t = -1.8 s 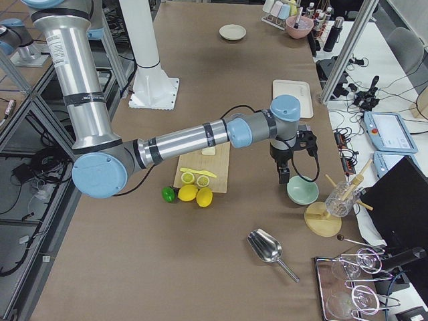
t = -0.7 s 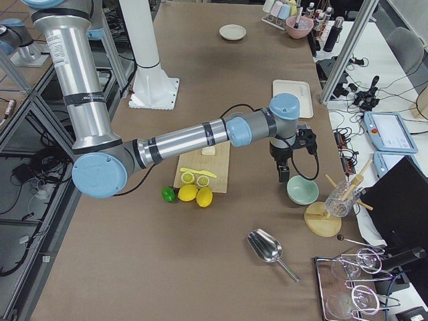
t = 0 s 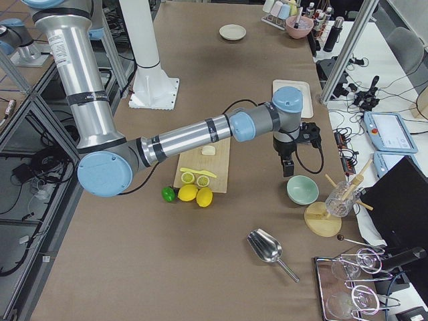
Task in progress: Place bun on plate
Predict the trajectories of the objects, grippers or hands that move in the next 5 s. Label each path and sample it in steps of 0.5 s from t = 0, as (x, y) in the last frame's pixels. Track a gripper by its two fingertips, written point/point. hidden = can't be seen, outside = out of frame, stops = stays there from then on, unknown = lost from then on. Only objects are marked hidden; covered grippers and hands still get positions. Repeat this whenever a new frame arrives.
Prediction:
cream round plate: (233, 32) (233, 32) (233, 32) (233, 32) (233, 32) (233, 32) (233, 32) (233, 32) (236, 34) (240, 34) (254, 32)
robot's left gripper: outside outside (247, 2)/(245, 8) (243, 11)/(239, 16) (241, 16)/(237, 20) (239, 22)/(235, 25) (238, 24)/(233, 28) (237, 27)/(234, 29) (236, 28)/(236, 28) (244, 27)/(243, 27) (255, 25)/(255, 25)
robot's right gripper: (281, 156)/(286, 175) (282, 154)/(288, 173) (283, 150)/(289, 168) (281, 149)/(287, 167) (281, 147)/(287, 165) (281, 145)/(287, 163) (279, 146)/(285, 164) (278, 147)/(284, 165) (279, 142)/(284, 161) stops

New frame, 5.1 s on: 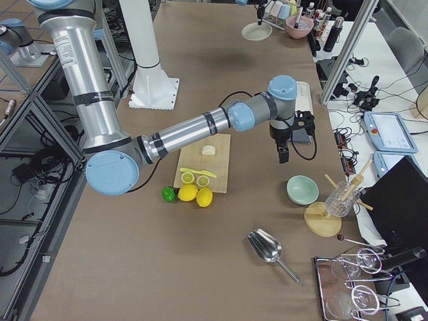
cream round plate: (257, 31) (257, 44) (251, 59) (240, 77) (231, 92) stops
robot's left gripper: (258, 25)/(258, 25) (260, 36)/(260, 36) (249, 57)/(249, 57) (237, 74)/(237, 74) (232, 79)/(231, 81) (238, 71)/(237, 76) (260, 50)/(260, 55) (265, 41)/(264, 45) (264, 37)/(264, 42) (265, 35)/(264, 40) (267, 34)/(267, 40)
robot's right gripper: (278, 143)/(282, 162) (277, 144)/(281, 163) (277, 145)/(281, 163) (276, 145)/(280, 164) (277, 144)/(281, 163) (277, 139)/(281, 157) (265, 134)/(270, 151) (247, 136)/(249, 152) (231, 138)/(232, 154) (221, 137)/(221, 152) (214, 138)/(214, 152)

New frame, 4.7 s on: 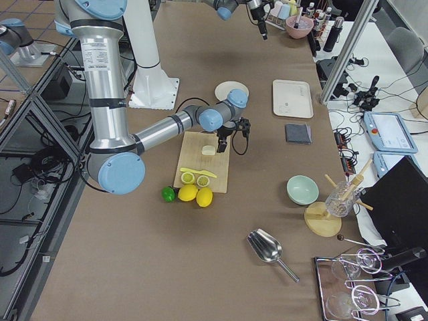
pale bun: (209, 150) (209, 150) (209, 150) (209, 150) (210, 146) (217, 136) (236, 112) (244, 94) (239, 89) (234, 85) (232, 85)
robot's left gripper: (265, 35)/(265, 40) (267, 34)/(267, 39) (268, 34)/(268, 40) (268, 34)/(268, 40) (269, 34)/(269, 40) (269, 34)/(269, 40) (267, 37)/(267, 43) (265, 42)/(265, 47) stops
robot's right gripper: (218, 137)/(218, 152) (213, 139)/(214, 153) (213, 142)/(213, 155) (211, 144)/(211, 157) (209, 147)/(210, 151) (218, 138)/(218, 139) (239, 112)/(239, 113) (246, 93)/(247, 94) (244, 89)/(244, 90) (235, 84)/(235, 86) (231, 82)/(232, 84)

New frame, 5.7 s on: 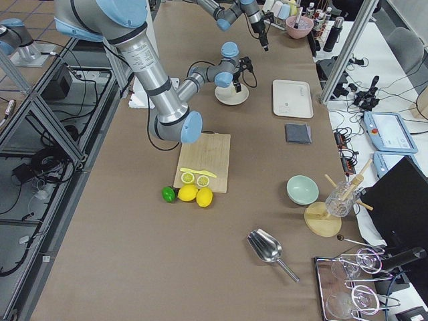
robot's left gripper: (266, 45)/(266, 51) (267, 45)/(267, 51) (269, 41)/(269, 47) (274, 25)/(273, 31) (276, 15)/(277, 21) (277, 3)/(278, 9) outside outside outside outside outside
robot's right gripper: (233, 81)/(237, 91) (234, 74)/(238, 86) (242, 69)/(246, 82) (261, 75)/(265, 90) (279, 94)/(285, 109) (288, 121)/(296, 136) (288, 146)/(297, 164) (286, 163)/(292, 183) (284, 167)/(290, 188) stops

